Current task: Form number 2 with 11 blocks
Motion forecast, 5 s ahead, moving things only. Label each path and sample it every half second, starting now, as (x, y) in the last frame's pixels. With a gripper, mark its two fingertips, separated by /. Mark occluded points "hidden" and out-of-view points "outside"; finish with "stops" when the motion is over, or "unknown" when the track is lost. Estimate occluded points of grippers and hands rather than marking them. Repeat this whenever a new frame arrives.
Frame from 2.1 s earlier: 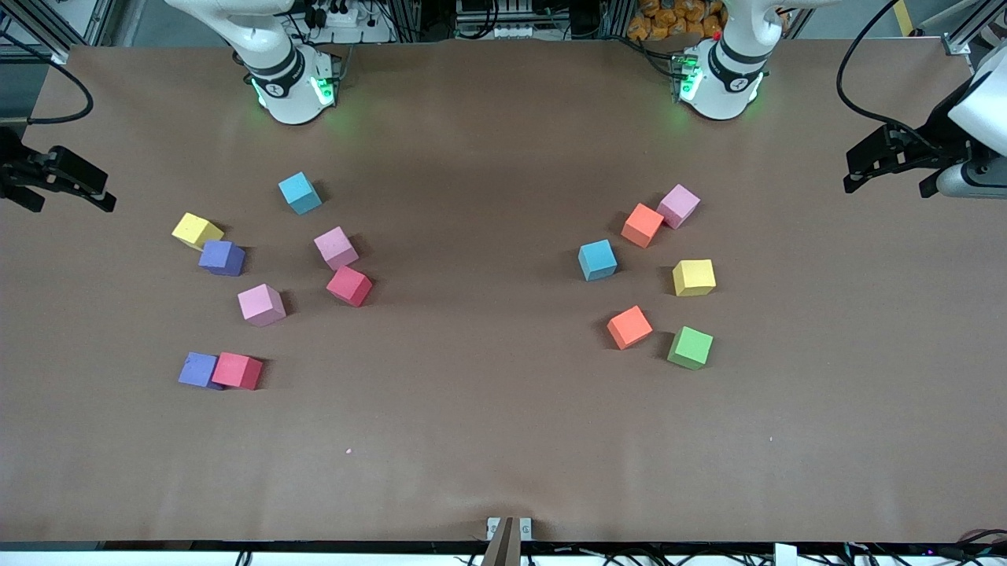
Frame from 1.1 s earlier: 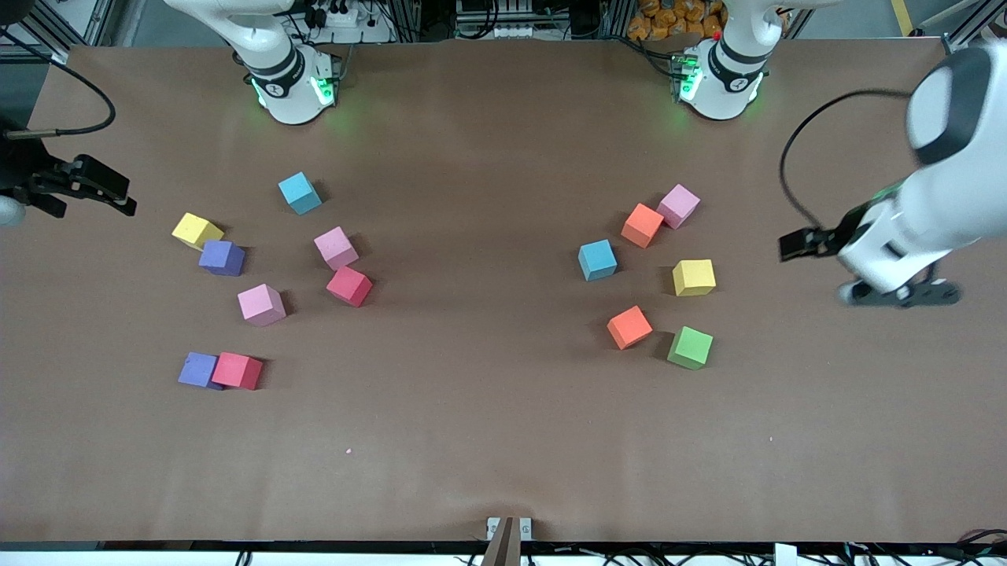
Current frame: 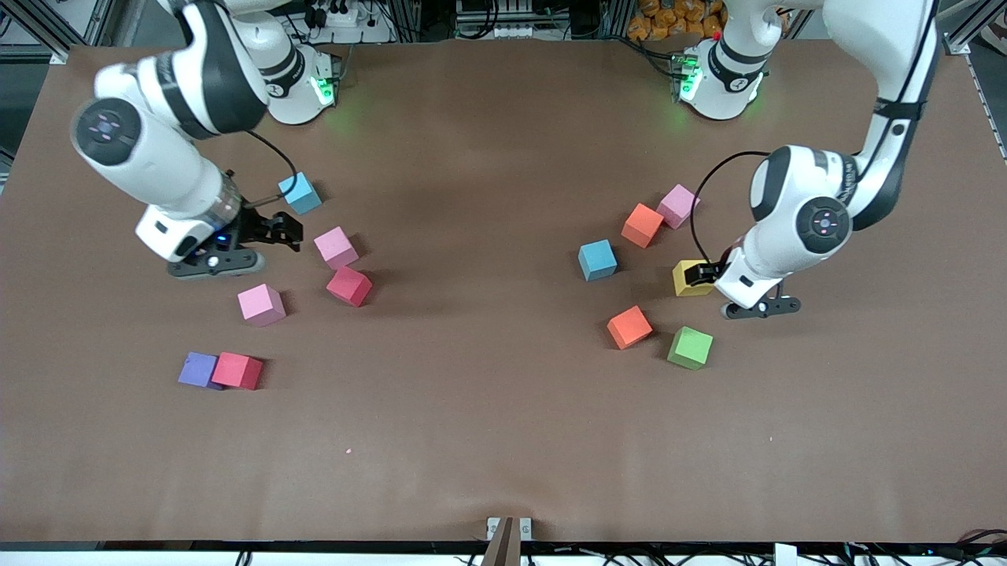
yellow block: (694, 277) (694, 277) (692, 278) (672, 276) (626, 272) (579, 255) (530, 230) (482, 205) stops
robot's left gripper: (694, 283)/(737, 278) (676, 286)/(716, 279) (672, 284)/(711, 277) (672, 288)/(698, 281) (631, 281)/(658, 274) (539, 251)/(567, 246) (484, 219)/(511, 218) (464, 201)/(490, 202) (465, 201)/(490, 201) (453, 206)/(492, 206) (505, 268)/(546, 257)
robot's right gripper: (244, 254)/(294, 247) (283, 258)/(328, 248) (292, 256)/(335, 246) (310, 258)/(349, 244) (321, 262)/(356, 244) (323, 262)/(357, 244) (325, 262)/(358, 243) (328, 255)/(350, 242) (312, 253)/(335, 240) (300, 253)/(325, 240) (314, 254)/(339, 239)

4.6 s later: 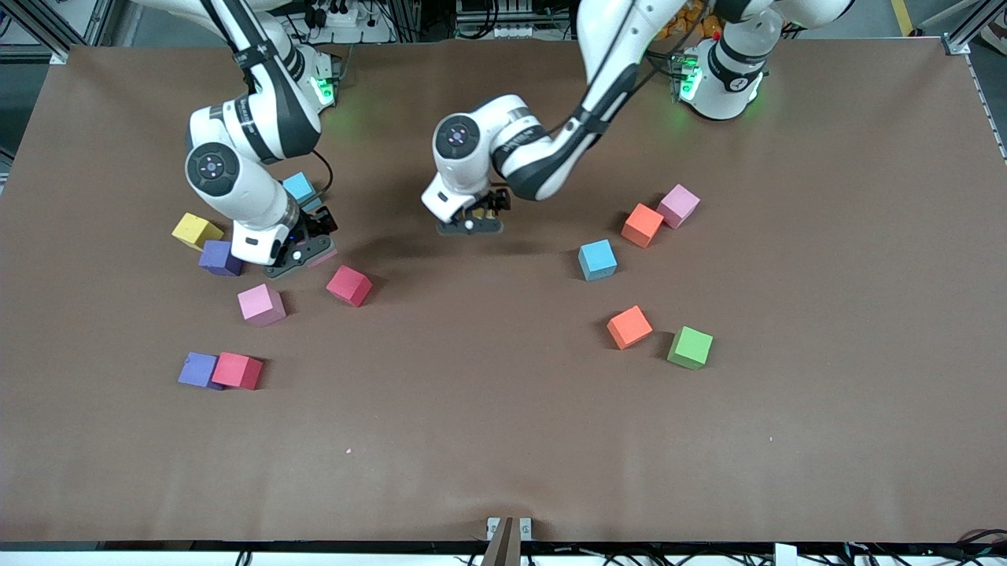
pink block: (318, 245) (332, 247) (373, 226) (412, 206) (422, 206) (439, 201) (443, 205) stops
orange block: (629, 327) (629, 327) (629, 327) (629, 327) (629, 327) (633, 327) (643, 334) (651, 340) stops
robot's left gripper: (454, 212)/(493, 211) (517, 278)/(558, 265) (607, 332)/(644, 310) (615, 340)/(650, 319) (614, 336)/(648, 314) (615, 334)/(642, 317) (628, 342)/(650, 327) (638, 345)/(660, 330) stops
robot's right gripper: (302, 253)/(327, 239) (317, 254)/(342, 239) (358, 234)/(385, 222) (394, 214)/(418, 200) (412, 216)/(425, 195) (436, 215)/(441, 193) (444, 223)/(446, 201) stops

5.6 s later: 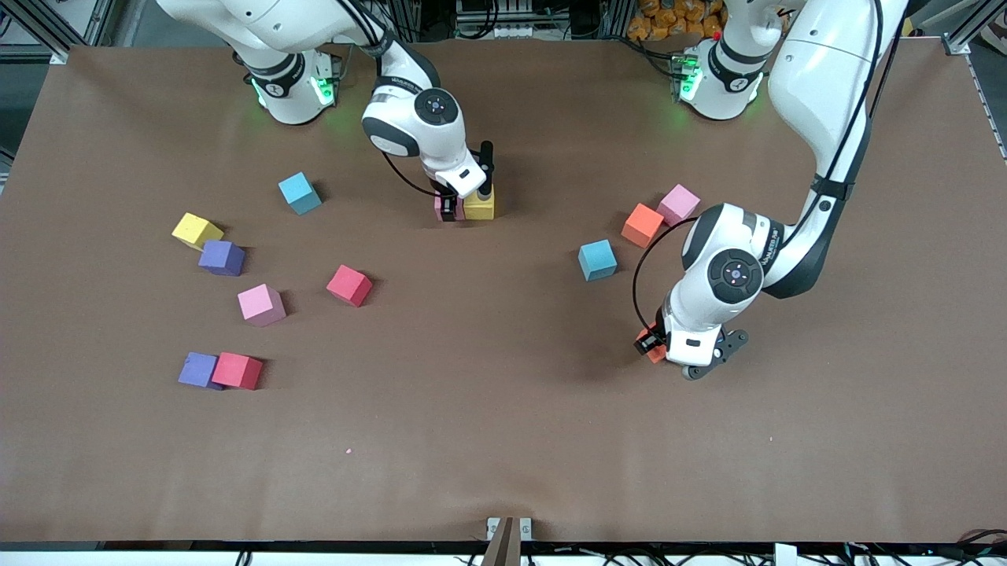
orange block: (658, 343) (658, 343) (632, 328) (591, 291) (550, 241) (531, 211) (523, 199) (519, 200) (515, 202) stops
robot's left gripper: (645, 347)/(667, 331) (645, 347)/(667, 330) (628, 339)/(647, 320) (579, 301)/(594, 278) (542, 240)/(550, 216) (530, 226)/(529, 201) (517, 205)/(515, 182) (517, 216)/(517, 193) (512, 215)/(512, 192) stops
robot's right gripper: (450, 218)/(452, 193) (447, 223)/(449, 189) (441, 200)/(447, 165) (355, 231)/(375, 196) (313, 273)/(341, 239) (305, 304)/(331, 271) (306, 305)/(331, 271) (328, 299)/(351, 264) (329, 298)/(352, 264) (337, 303)/(359, 268) (341, 304)/(360, 274)

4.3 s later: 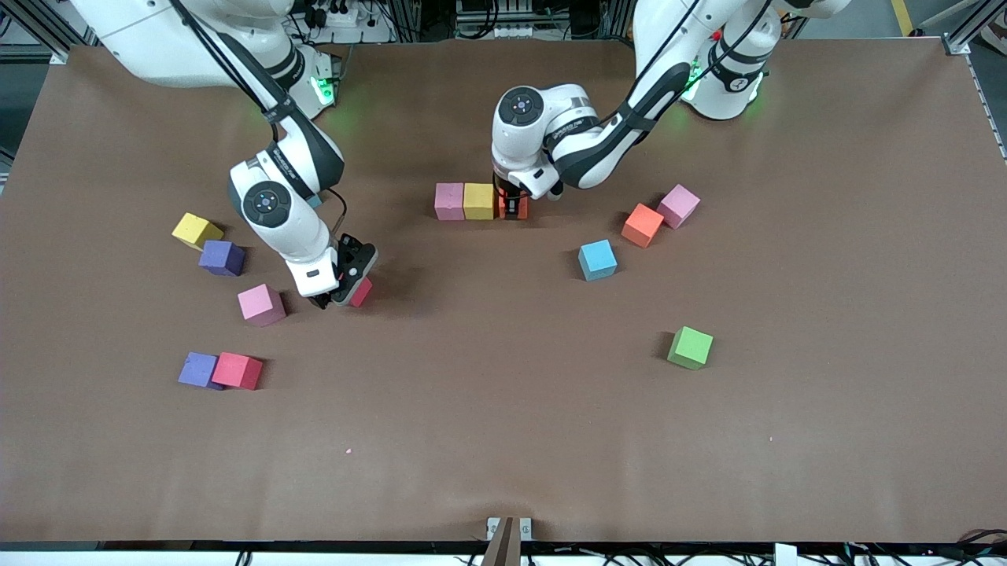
red block: (352, 288) (352, 288) (351, 289) (350, 279) (353, 271) (367, 263) (395, 252) hidden hidden hidden hidden
robot's left gripper: (509, 215)/(509, 192) (505, 213)/(505, 191) (505, 220)/(506, 198) (503, 219)/(504, 197) (502, 220)/(503, 194) (507, 226)/(508, 191) (517, 227)/(517, 191) (555, 247)/(558, 208) (578, 266)/(600, 232) (581, 264)/(616, 243) (578, 267)/(615, 252)
robot's right gripper: (334, 301)/(357, 267) (341, 304)/(362, 271) (343, 302)/(357, 280) (330, 296)/(345, 275) (339, 281)/(357, 261) (351, 271)/(372, 255) (378, 258)/(402, 246) (427, 236)/(453, 230) (475, 227)/(501, 227) (491, 228)/(516, 228) (493, 228)/(517, 229)

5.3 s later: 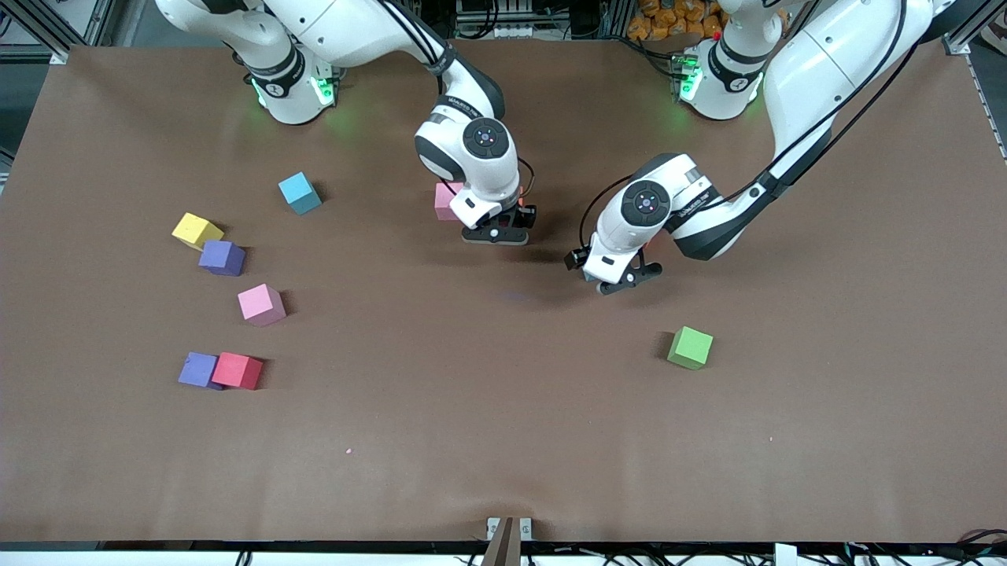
light blue block: (596, 259) (596, 259) (598, 263) (597, 274) (564, 274) (530, 274) (510, 270) (505, 262) (501, 254) stops
pink block: (261, 305) (261, 305) (261, 305) (261, 305) (261, 305) (261, 305) (261, 305) (262, 305) (263, 306) (273, 310) (305, 311)
robot's left gripper: (577, 266)/(613, 252) (579, 264)/(616, 250) (586, 262)/(608, 254) (583, 273)/(605, 265) (539, 274)/(563, 269) (498, 272)/(522, 270) (496, 267)/(520, 265) (491, 258)/(515, 257) (488, 252)/(511, 252) (489, 251)/(513, 250) (483, 252)/(523, 249)
robot's right gripper: (493, 230)/(517, 231) (493, 232)/(517, 233) (485, 232)/(521, 234) (472, 241)/(513, 242) (382, 271)/(427, 259) (285, 314)/(324, 288) (247, 314)/(285, 293) (231, 316)/(268, 297) (244, 312)/(279, 294) (258, 313)/(280, 301) (285, 315)/(306, 298)

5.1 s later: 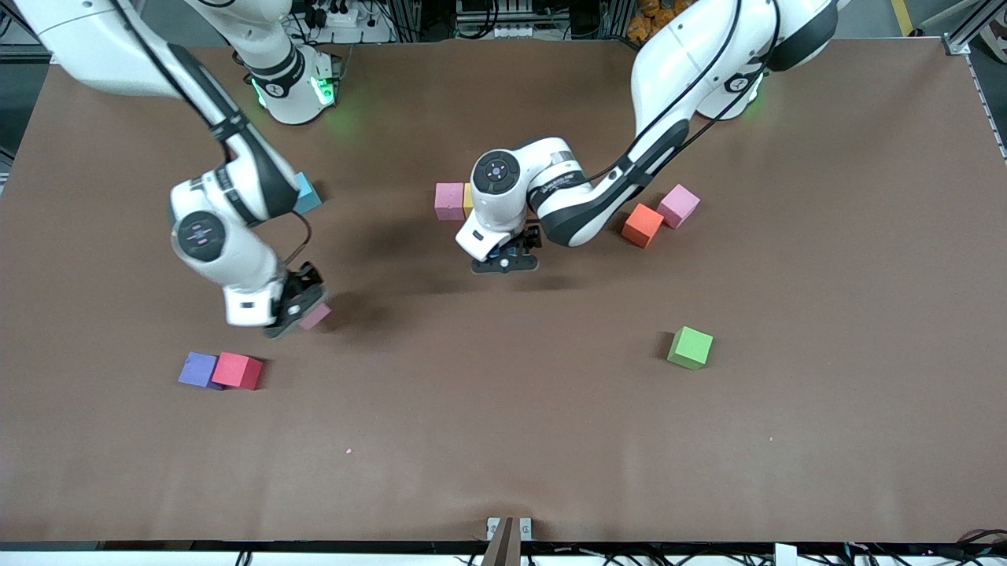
pink block: (308, 311) (369, 288) (425, 267) (461, 256) (462, 256) (466, 255) stops
green block: (689, 347) (689, 347) (689, 347) (689, 347) (689, 347) (689, 347) (688, 348) (685, 349) (673, 346) (658, 339) (642, 330)
robot's left gripper: (484, 253)/(524, 250) (562, 307)/(604, 290) (674, 356)/(700, 320) (690, 362)/(702, 323) (693, 366)/(702, 326) (685, 365)/(695, 326) (685, 361)/(692, 333) (686, 363)/(691, 339) (669, 361)/(672, 337) (657, 354)/(659, 330) (639, 345)/(639, 319)
robot's right gripper: (295, 315)/(315, 296) (360, 300)/(373, 278) (419, 272)/(426, 249) (454, 265)/(457, 242) (456, 265)/(459, 242) (460, 265)/(463, 242) (465, 266)/(467, 243) (466, 268)/(468, 245) (466, 272)/(470, 242) (468, 275)/(472, 238) (469, 260)/(474, 222)

